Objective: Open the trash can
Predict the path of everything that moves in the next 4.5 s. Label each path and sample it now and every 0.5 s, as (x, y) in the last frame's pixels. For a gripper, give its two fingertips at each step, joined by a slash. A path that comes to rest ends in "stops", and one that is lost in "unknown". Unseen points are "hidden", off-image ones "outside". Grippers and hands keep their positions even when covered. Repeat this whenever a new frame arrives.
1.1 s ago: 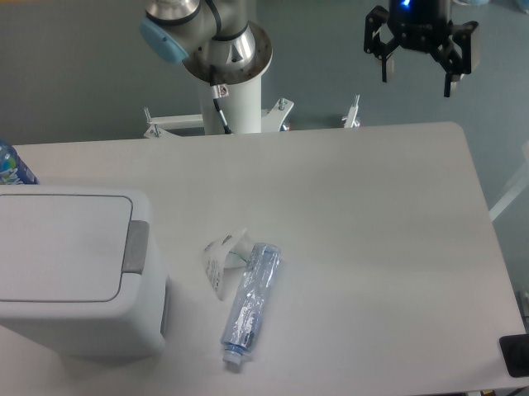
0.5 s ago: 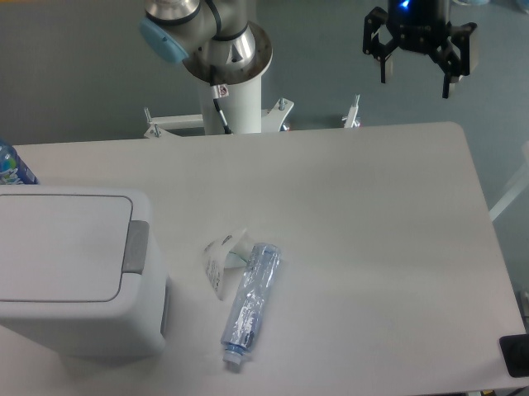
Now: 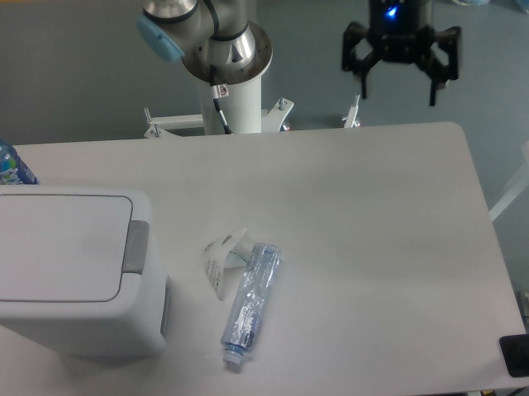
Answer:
white trash can lid: (63, 247) (63, 247) (63, 247) (63, 247) (63, 247) (63, 247) (63, 247) (63, 247) (37, 218) (4, 181)
gripper: (431, 99)/(369, 93) (361, 150)/(297, 152) (282, 202)/(221, 205) (265, 236)/(203, 238) (234, 246)/(171, 246) (210, 247)/(146, 246) (205, 249)/(141, 247) stops

